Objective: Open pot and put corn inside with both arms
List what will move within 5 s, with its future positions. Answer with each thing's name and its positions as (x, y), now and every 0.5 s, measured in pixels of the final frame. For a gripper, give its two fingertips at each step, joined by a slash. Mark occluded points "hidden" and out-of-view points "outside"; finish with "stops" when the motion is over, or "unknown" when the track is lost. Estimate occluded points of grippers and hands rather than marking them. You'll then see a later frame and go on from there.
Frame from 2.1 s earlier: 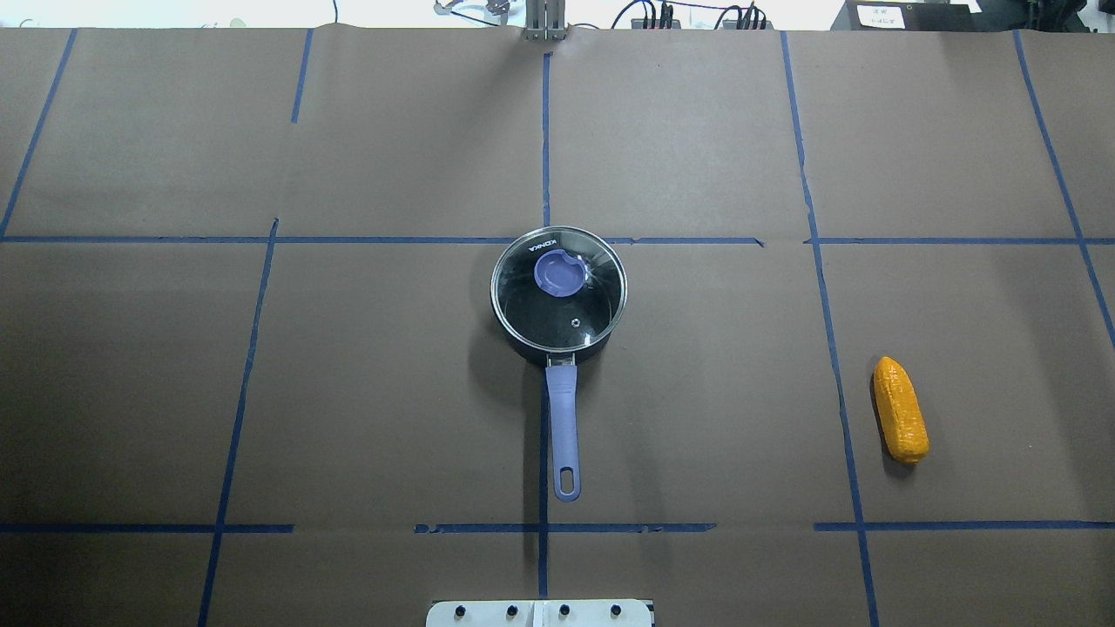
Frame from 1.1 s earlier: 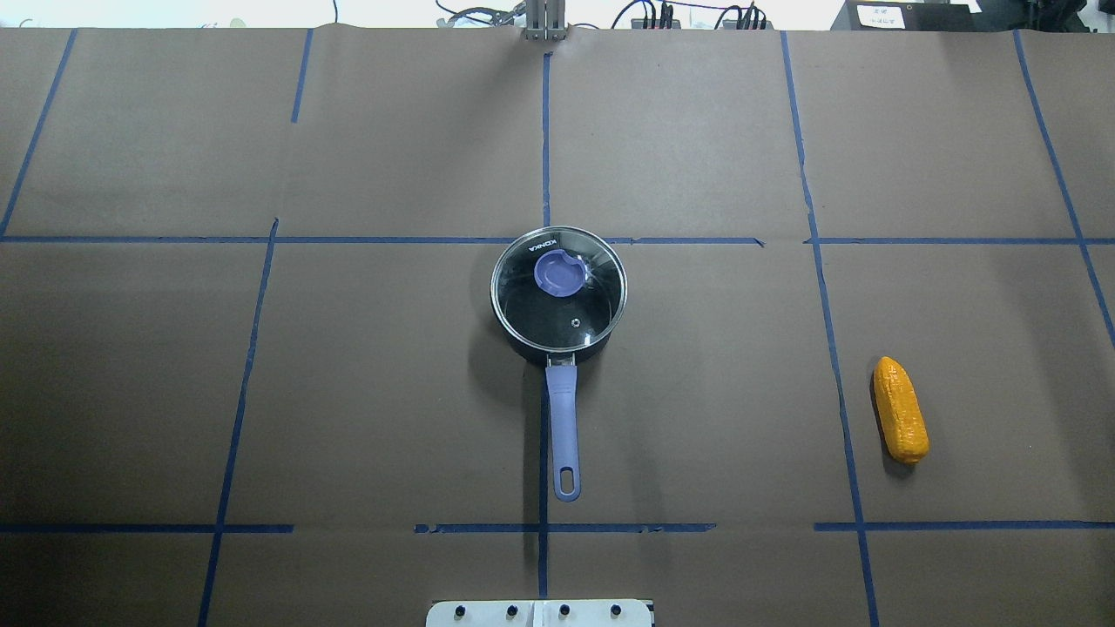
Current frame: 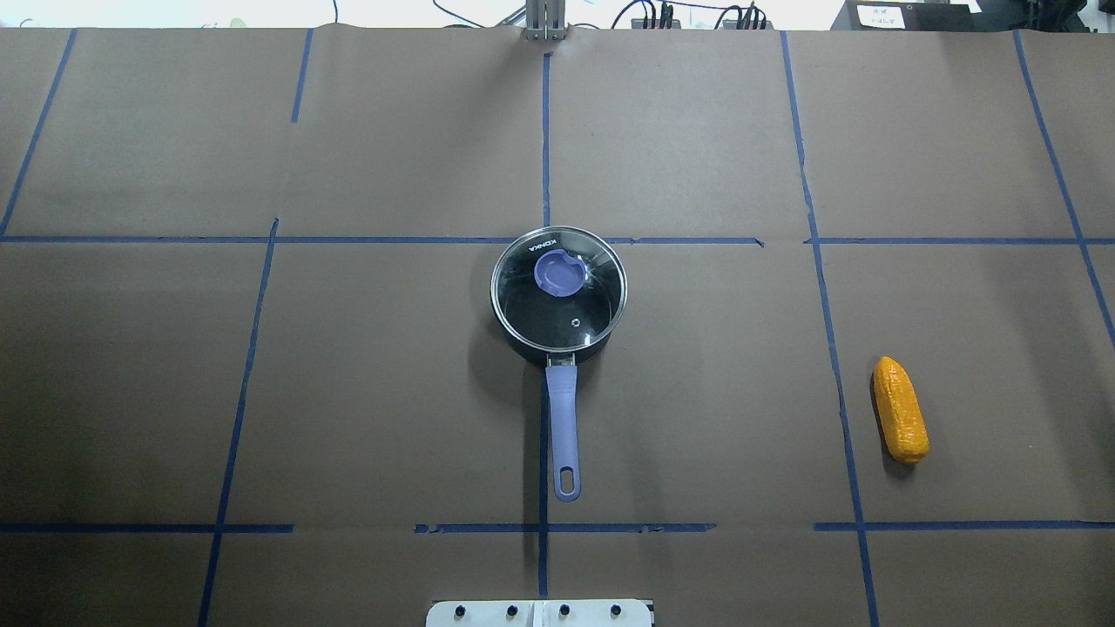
robot's left gripper: outside outside (70, 189)/(147, 212) (261, 244)/(342, 259) (405, 247)/(487, 258) (488, 252)/(564, 259) (514, 260)/(586, 267) (523, 267)/(593, 274) (527, 274)/(596, 282) (530, 281)/(596, 289) (543, 282)/(592, 287)

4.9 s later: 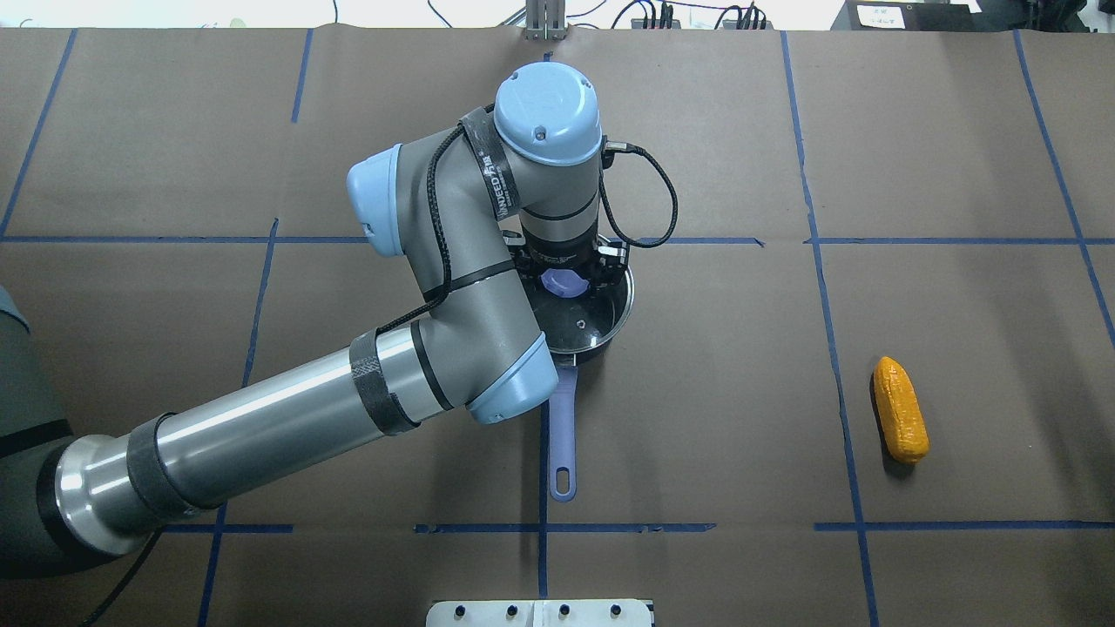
glass lid with blue knob: (564, 289) (563, 283) (482, 276) (403, 280) (376, 298) (349, 315) (358, 318) stops
robot's left gripper: (541, 284)/(589, 289) (535, 269)/(585, 274) (451, 260)/(501, 266) (351, 275)/(401, 283) (317, 298)/(364, 306) (324, 310)/(368, 318) (334, 316)/(378, 321) (334, 318)/(377, 324) (332, 320)/(375, 326) (331, 321)/(375, 327) (327, 323)/(382, 331)
robot's right gripper: outside outside outside outside (1091, 222)/outside (1038, 230)/(1104, 232) (981, 232)/(1048, 236) (939, 241)/(1008, 246) (924, 254)/(992, 257) (918, 262)/(986, 264) (900, 286)/(968, 286)

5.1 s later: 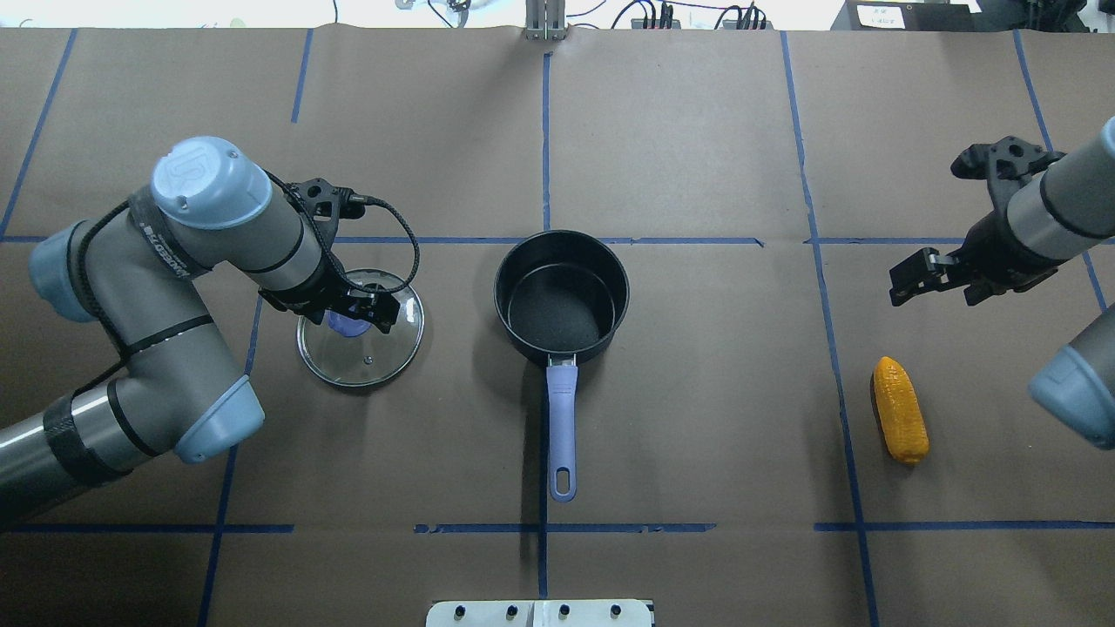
yellow corn cob: (901, 409) (901, 409) (901, 409) (900, 409) (898, 409) (875, 380) (782, 321) (695, 313) (625, 303) (566, 294) (550, 307)
robot's left gripper: (325, 320)/(385, 328) (313, 303)/(378, 308) (304, 298)/(371, 301) (302, 295)/(369, 299) (294, 284)/(362, 286) (251, 258)/(319, 261) (153, 236)/(219, 249) (15, 213)/(79, 238) outside outside outside
robot's right gripper: (892, 295)/(960, 294) (859, 341)/(926, 340) (864, 397)/(928, 393) (865, 409)/(925, 405) (876, 408)/(902, 406) (856, 382)/(882, 381) (755, 316)/(785, 316) (640, 304)/(670, 306) (573, 289)/(601, 291) (554, 282)/(583, 284) (531, 275)/(592, 281)

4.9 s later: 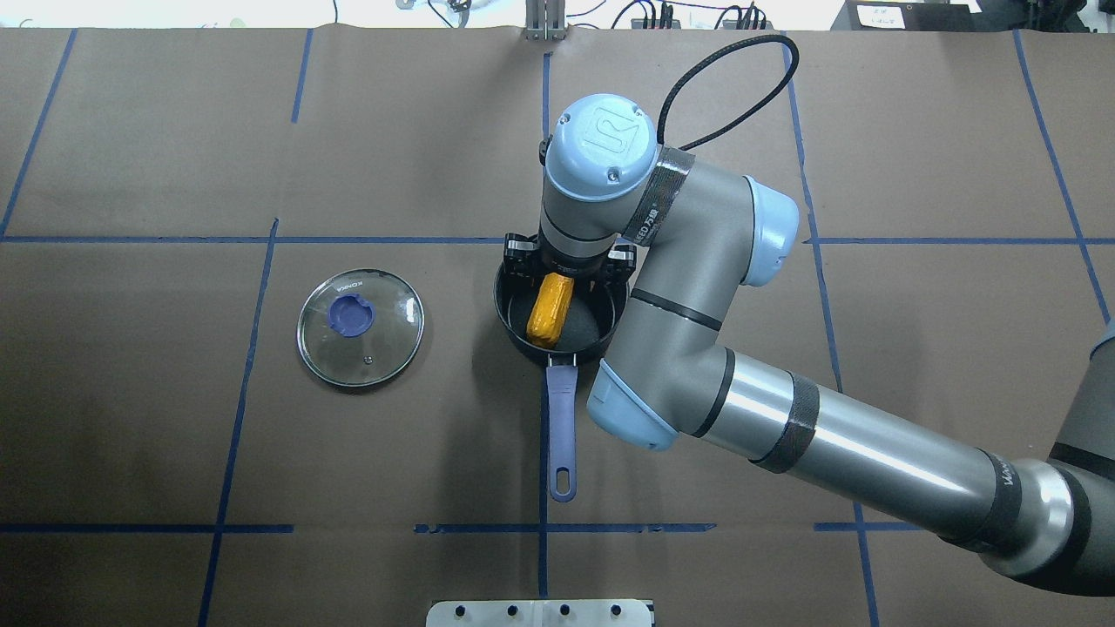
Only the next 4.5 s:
robot's right gripper: (537, 277)/(589, 282) (552, 248)/(624, 255) (715, 174)/(788, 174) (956, 185)/(1023, 175) outside outside outside outside outside outside

